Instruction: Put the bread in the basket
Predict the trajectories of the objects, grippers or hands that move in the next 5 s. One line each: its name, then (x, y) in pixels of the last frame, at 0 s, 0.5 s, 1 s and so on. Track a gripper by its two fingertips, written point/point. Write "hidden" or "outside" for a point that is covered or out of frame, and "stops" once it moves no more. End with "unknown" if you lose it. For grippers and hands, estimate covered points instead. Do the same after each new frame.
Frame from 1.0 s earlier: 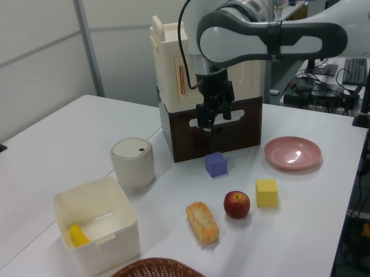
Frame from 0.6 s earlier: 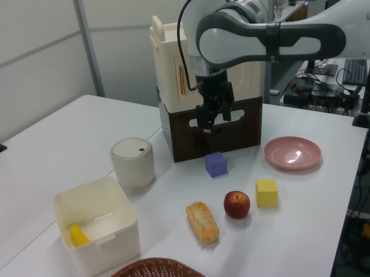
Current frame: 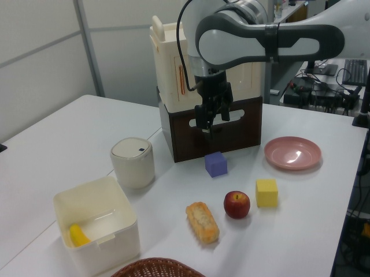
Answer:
golden bread loaf: (202, 222) (202, 222) (202, 222) (202, 222) (202, 222) (202, 222) (203, 224) (203, 225) (205, 219) (189, 235) (172, 263)
gripper: (226, 121)/(211, 138) (223, 123)/(207, 139) (219, 132)/(204, 149) (217, 137)/(203, 154) (218, 163)/(200, 180) (208, 195)/(185, 210) (205, 211)/(182, 226) (200, 218)/(190, 225) (201, 207)/(193, 213) (180, 218)/(170, 229) (157, 254)/(146, 271)

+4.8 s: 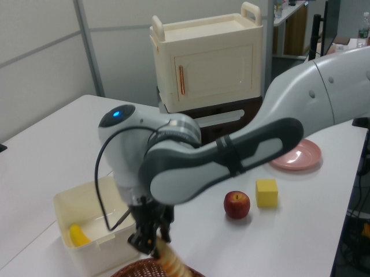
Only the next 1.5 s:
gripper: (167, 240)/(156, 254) (157, 248)/outside (161, 194)/(141, 218) (206, 129)/(187, 146)

